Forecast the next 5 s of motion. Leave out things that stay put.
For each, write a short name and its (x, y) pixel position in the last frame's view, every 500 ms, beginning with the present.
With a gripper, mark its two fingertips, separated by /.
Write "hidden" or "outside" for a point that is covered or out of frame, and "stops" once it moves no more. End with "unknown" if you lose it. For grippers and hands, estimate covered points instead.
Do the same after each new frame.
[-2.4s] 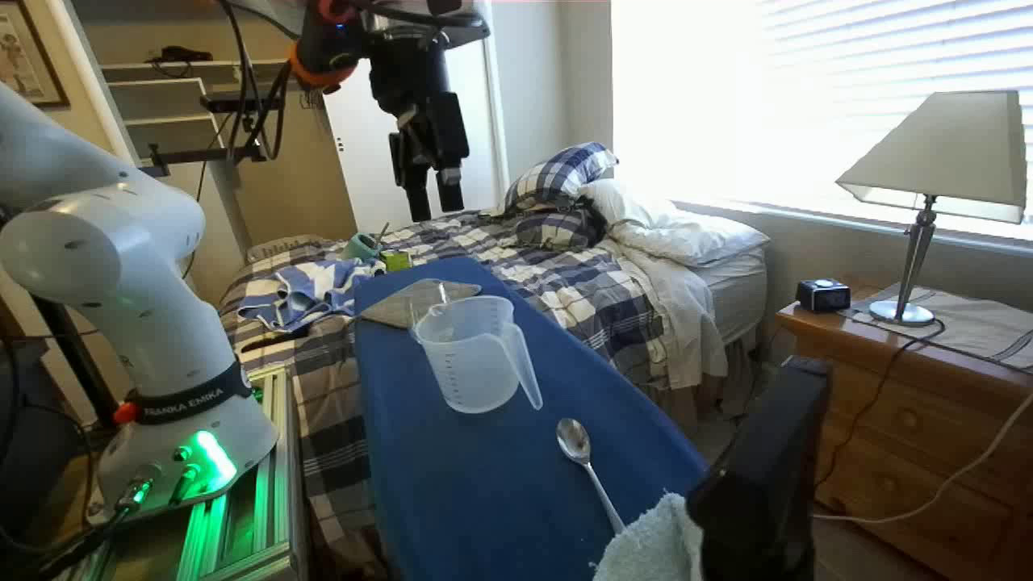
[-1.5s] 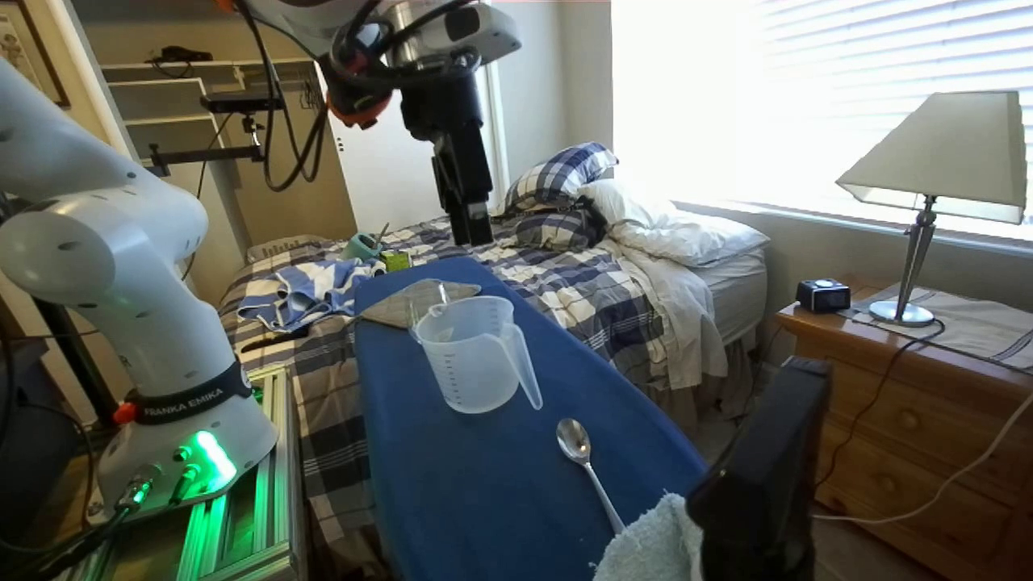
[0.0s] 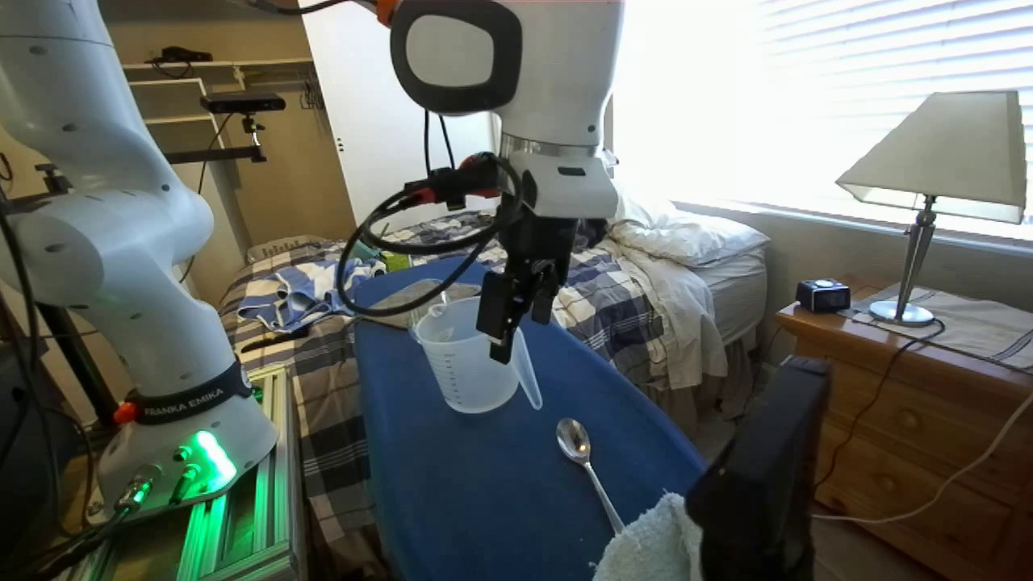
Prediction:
gripper: (499, 358)/(537, 325) (489, 372)/(532, 342) (497, 376)/(541, 346) (508, 374)/(547, 347) (500, 373)/(546, 343) (499, 369)/(532, 348) (510, 364)/(520, 357) (501, 368)/(530, 350) (502, 361)/(548, 332) (509, 358)/(543, 336) (508, 363)/(540, 342)

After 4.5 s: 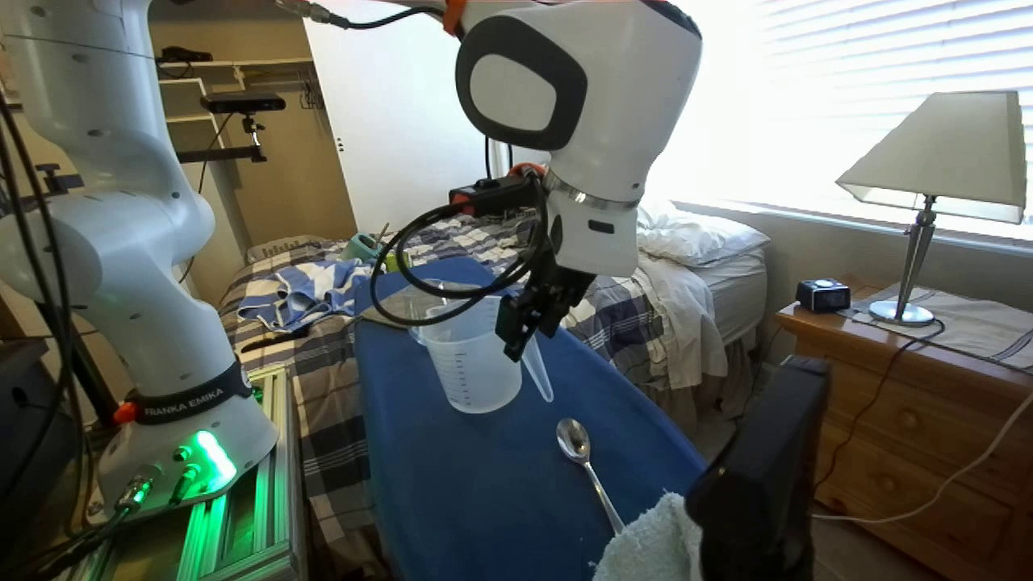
translucent plastic measuring jug: (476, 353) (476, 353) (473, 355) (473, 355) (473, 343) (473, 329) (473, 326) (470, 301) (472, 290) (477, 286) (486, 284)
gripper: (510, 357)/(542, 337) (507, 363)/(541, 341) (516, 360)/(530, 351) (515, 360)/(530, 351) (517, 343)/(531, 334) (514, 330)/(527, 321) (514, 331)/(527, 322) (514, 295)/(524, 287) (510, 271)/(518, 263) stops

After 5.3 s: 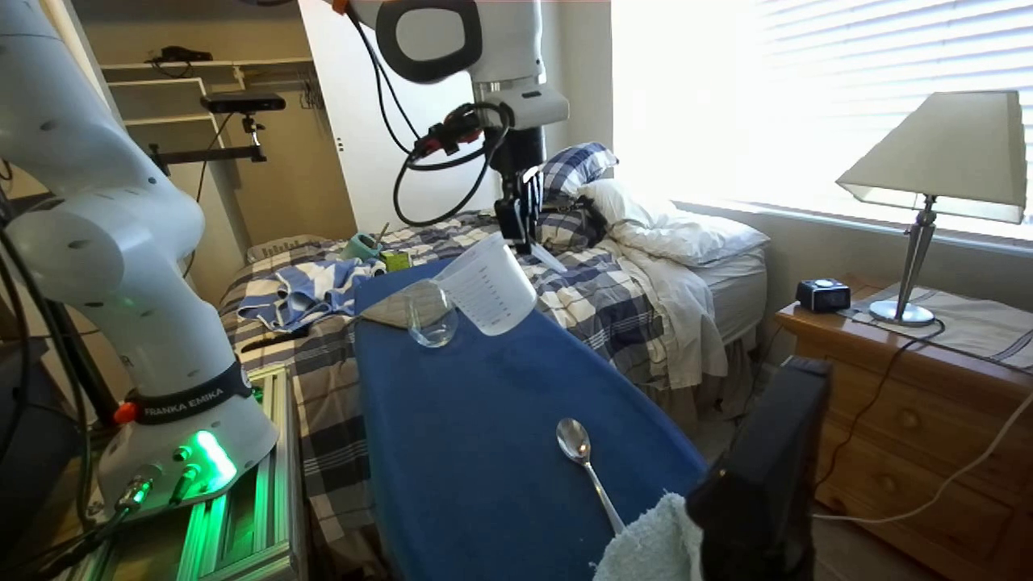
translucent plastic measuring jug: (491, 282) (489, 274) (488, 265) (486, 261) (485, 257) (482, 254) (480, 252) (481, 248) (485, 240) stops
gripper: (523, 256)/(529, 248) (523, 248)/(529, 240) (513, 235)/(518, 228) (508, 228)/(512, 220) (503, 222)/(506, 215) (496, 218)/(499, 210) (493, 214)/(495, 207) (491, 211)/(493, 204) (496, 199)/(496, 192) stops

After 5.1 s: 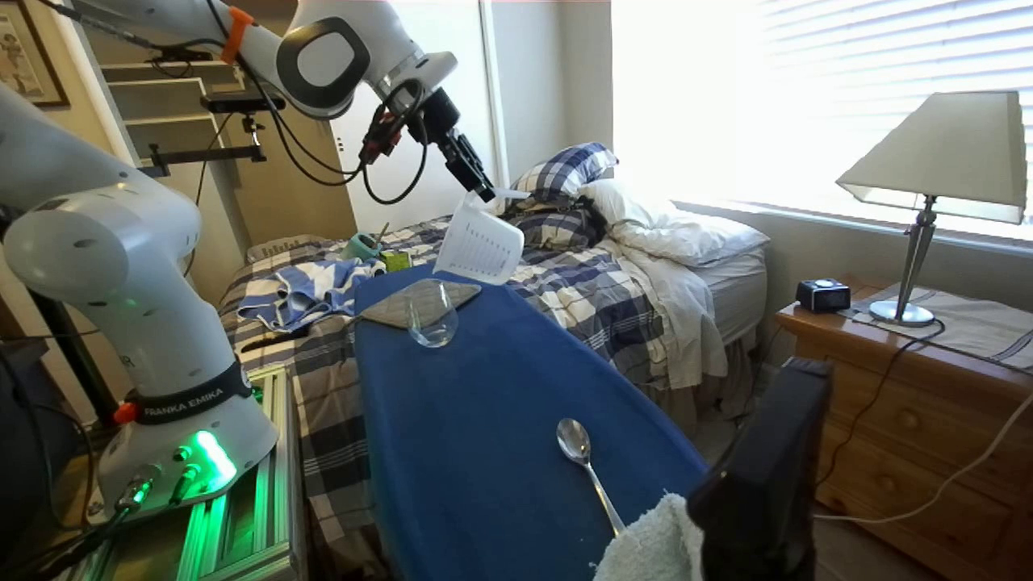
translucent plastic measuring jug: (481, 239) (479, 234) (479, 224) (478, 220) (481, 214) (482, 208) (483, 203) (483, 199) (476, 200) (473, 196) (471, 190)
gripper: (491, 199)/(491, 194) (489, 195)/(488, 190) (485, 183)/(484, 178) (483, 176)/(482, 173) (485, 171)/(483, 168) (487, 163)/(485, 160) (486, 157)/(483, 154) (483, 154)/(480, 152) (476, 156)/(473, 154) (472, 150)/(470, 148) (470, 143)/(467, 141)

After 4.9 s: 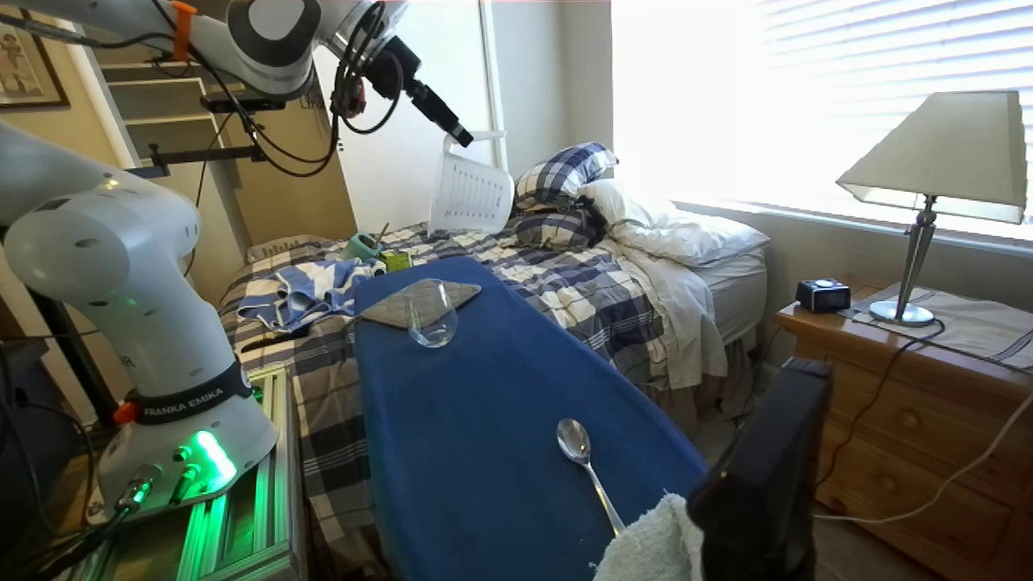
translucent plastic measuring jug: (471, 190) (471, 190) (469, 190) (468, 189) (466, 184) (464, 179) (463, 174) (462, 168) (461, 164) stops
gripper: (470, 143)/(467, 142) (469, 144)/(467, 143) (468, 144)/(465, 143) (466, 145)/(464, 144) (462, 138)/(460, 137) (460, 130)/(456, 130) (457, 125)/(453, 126) (454, 119)/(450, 120) (452, 116)/(448, 117) stops

